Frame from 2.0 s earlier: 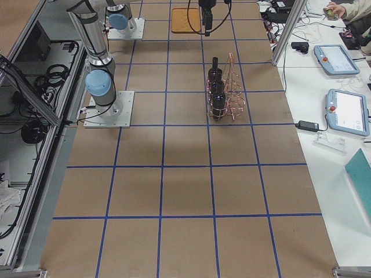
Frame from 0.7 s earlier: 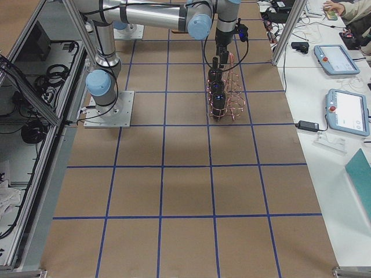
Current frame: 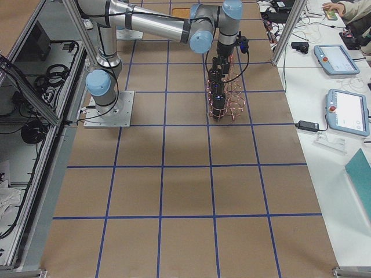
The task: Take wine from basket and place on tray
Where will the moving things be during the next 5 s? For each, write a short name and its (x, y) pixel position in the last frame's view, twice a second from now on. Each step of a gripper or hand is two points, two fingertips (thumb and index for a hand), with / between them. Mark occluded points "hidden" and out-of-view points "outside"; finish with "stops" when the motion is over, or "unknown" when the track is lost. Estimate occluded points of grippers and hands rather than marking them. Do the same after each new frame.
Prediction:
dark wine bottle: (217, 90) (217, 90) (218, 88) (219, 86) (213, 74) (203, 56) (198, 46) (195, 42) stops
person's hand: (326, 6)/(323, 9) (326, 6)/(323, 9) (326, 6)/(323, 8) (326, 6)/(323, 8) (327, 7)/(324, 9) (328, 8)/(325, 9) (329, 6)/(325, 5) stops
robot's right gripper: (220, 64)/(222, 76) (218, 69)/(220, 78) (218, 71)/(219, 77) (219, 71)/(220, 75) (218, 55)/(219, 59) (204, 31)/(204, 35) (196, 20)/(195, 24) (197, 21)/(196, 25) (197, 25)/(195, 28) (196, 26)/(195, 29) (200, 18)/(197, 26)

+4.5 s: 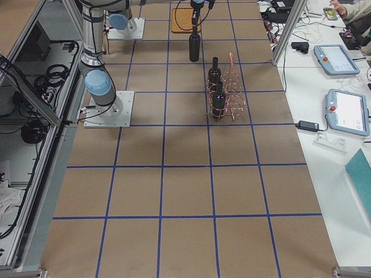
dark wine bottle: (195, 45) (195, 45) (195, 45) (195, 45) (195, 45) (195, 45) (195, 45) (195, 45) (196, 43) (195, 35) (194, 20)
robot's left gripper: outside outside outside outside outside (201, 0)/(203, 7) (195, 19)/(196, 28) (193, 24)/(194, 31) (196, 26)/(196, 29) (199, 19)/(199, 22) (198, 1)/(198, 4)
robot's right gripper: (196, 26)/(195, 29) (200, 17)/(197, 26) (208, 19)/(208, 30) (205, 29)/(207, 40) (205, 31)/(207, 42) (205, 31)/(207, 42) (204, 33)/(205, 44) stops

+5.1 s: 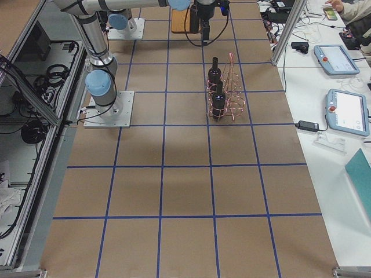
dark wine bottle: (194, 17) (190, 11) (185, 5) (184, 6) (184, 9) stops

